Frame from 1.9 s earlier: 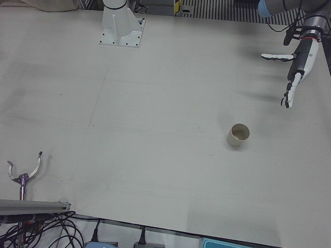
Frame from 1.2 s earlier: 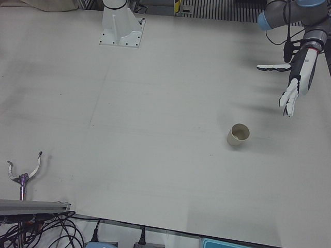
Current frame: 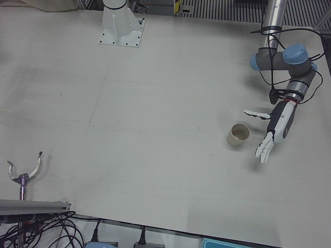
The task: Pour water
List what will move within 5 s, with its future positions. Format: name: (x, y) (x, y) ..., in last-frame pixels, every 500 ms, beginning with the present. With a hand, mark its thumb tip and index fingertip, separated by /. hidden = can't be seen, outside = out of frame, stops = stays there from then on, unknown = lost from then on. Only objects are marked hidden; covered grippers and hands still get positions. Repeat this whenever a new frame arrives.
beige cup: (238, 134) (238, 134) (238, 134) (238, 134) (238, 131) (239, 128) (236, 123) (230, 117) (231, 117) (233, 116) (236, 116)
right robot hand: (244, 112)/(257, 156) (235, 117)/(244, 159) (231, 119)/(237, 159) (231, 120)/(234, 157) (230, 121)/(232, 148) (229, 121)/(231, 139) (226, 118)/(226, 132) (221, 113)/(220, 126) (221, 112)/(221, 126) (224, 112)/(223, 125) (226, 111)/(227, 124)

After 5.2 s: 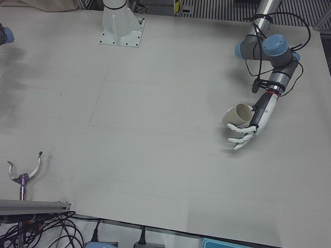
beige cup: (237, 115) (236, 115) (225, 113) (176, 104) (119, 94) (84, 84) (76, 75) (73, 71) (80, 74) (151, 96) (223, 119)
right robot hand: (227, 111)/(228, 124) (227, 111)/(227, 123) (216, 110)/(214, 121) (172, 101)/(165, 111) (120, 91)/(108, 99) (88, 83)/(74, 90) (81, 76)/(68, 84) (78, 74)/(65, 81) (84, 76)/(71, 83) (151, 96)/(141, 106) (218, 116)/(211, 128)
left robot hand: outside outside outside outside outside outside (36, 31)/(46, 50) (34, 32)/(44, 52) (31, 34)/(41, 56) outside outside

